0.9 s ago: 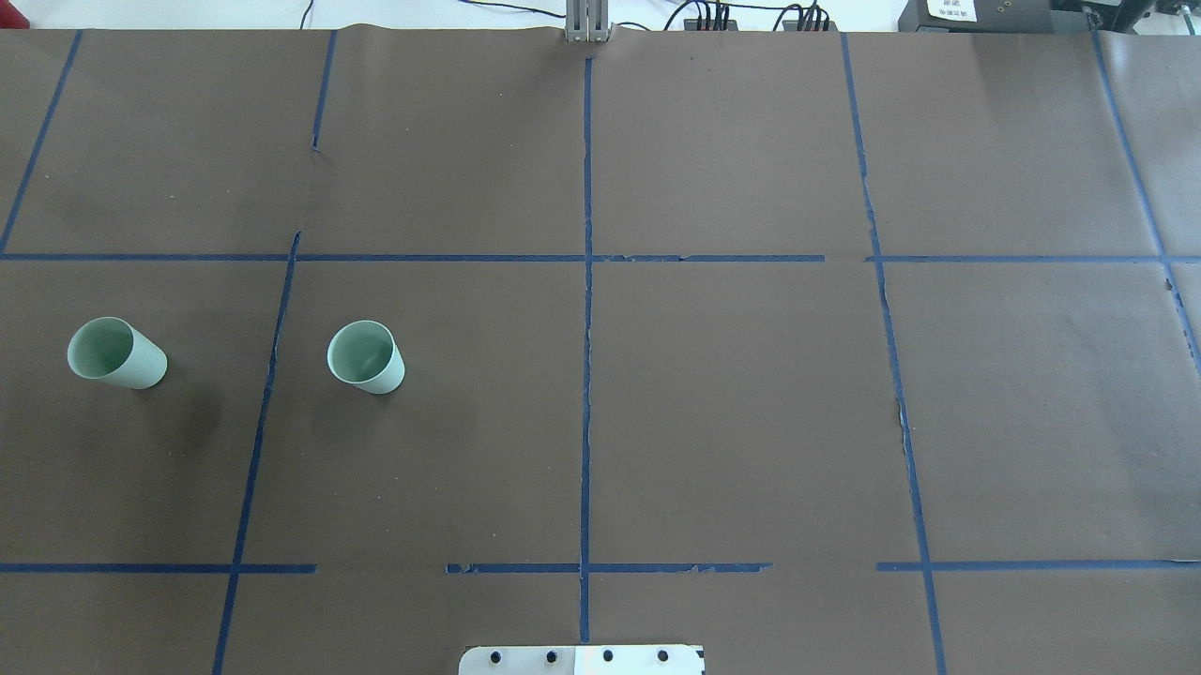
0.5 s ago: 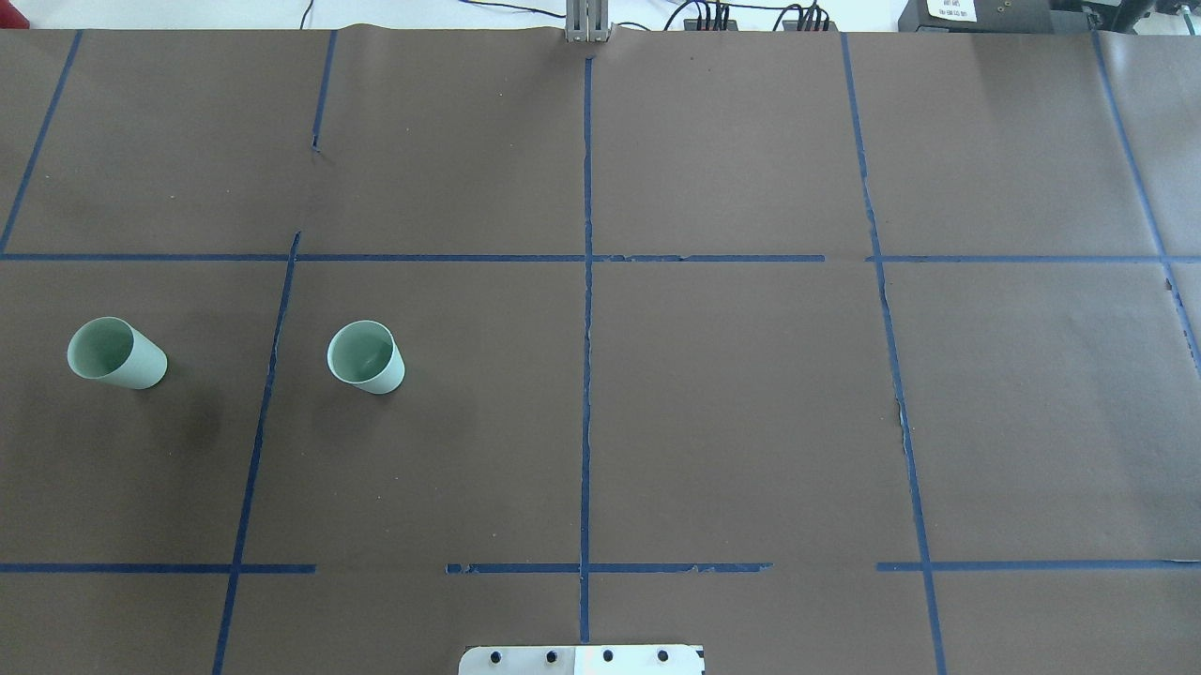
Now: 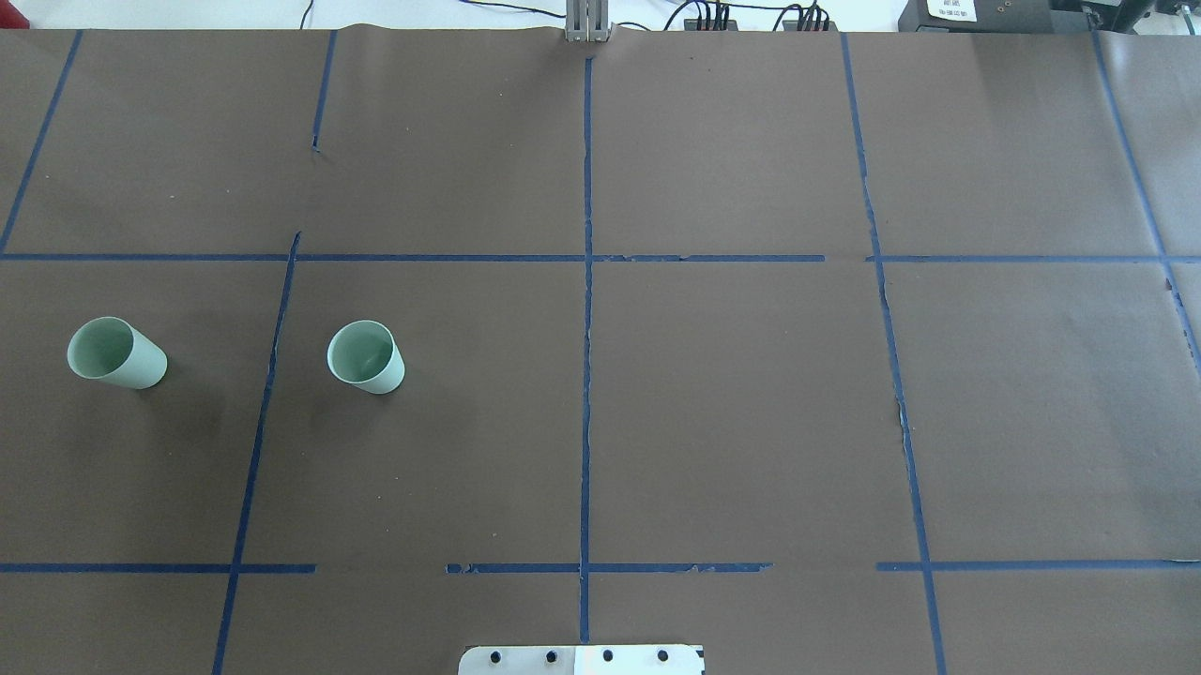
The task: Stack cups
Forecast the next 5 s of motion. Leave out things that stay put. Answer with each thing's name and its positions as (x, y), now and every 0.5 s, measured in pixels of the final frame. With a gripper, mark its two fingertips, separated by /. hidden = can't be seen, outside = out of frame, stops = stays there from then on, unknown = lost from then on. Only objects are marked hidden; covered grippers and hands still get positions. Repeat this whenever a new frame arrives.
pale green cup: (116, 352) (116, 352) (116, 352) (116, 352) (116, 352) (116, 352) (109, 337) (126, 308) (244, 283) (304, 288) (338, 303)
black robot gripper: outside outside (41, 319)/(0, 332) (83, 316)/(4, 329) (111, 336)/(36, 343) (109, 350)/(66, 354) (82, 339)/(69, 343) (95, 313)/(82, 317) (213, 289)/(199, 293) (275, 294)/(263, 298) (312, 309)/(301, 312)

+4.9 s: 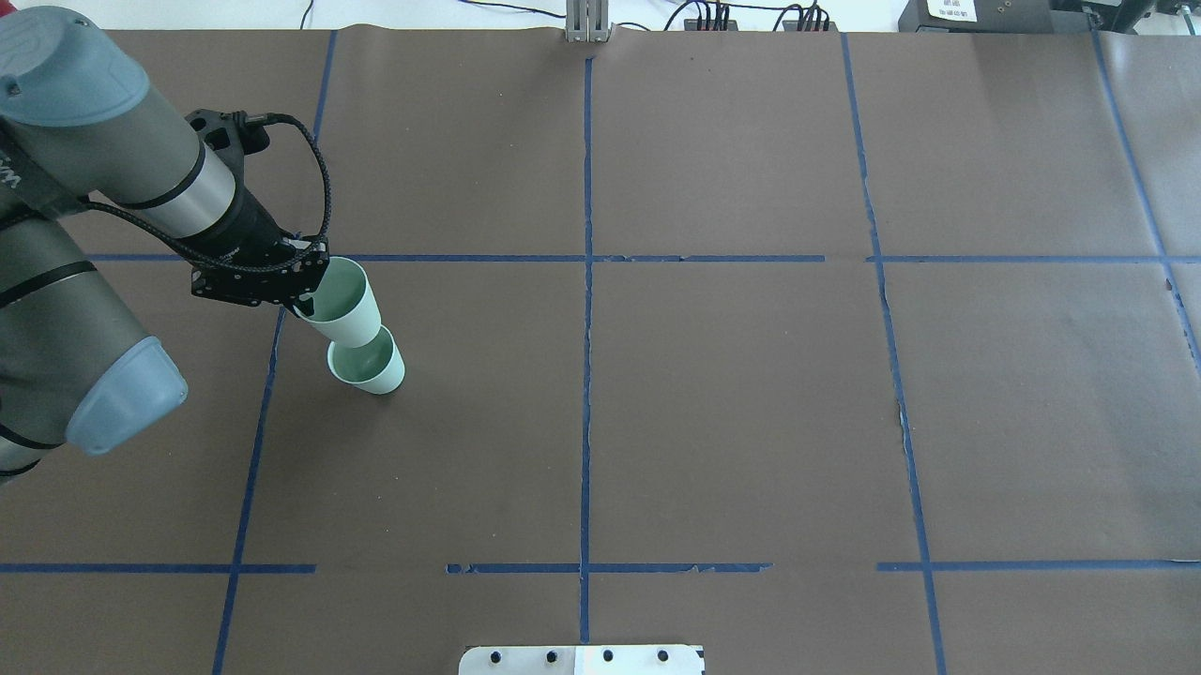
pale green cup: (338, 302) (340, 310) (343, 318) (346, 327) (357, 344) (362, 352) stops
black robot gripper: (312, 308)/(300, 311) (314, 316)/(302, 320) (317, 324)/(304, 328) (320, 331)/(304, 335) (337, 314)/(273, 327) (345, 306)/(257, 323) outside outside outside outside outside

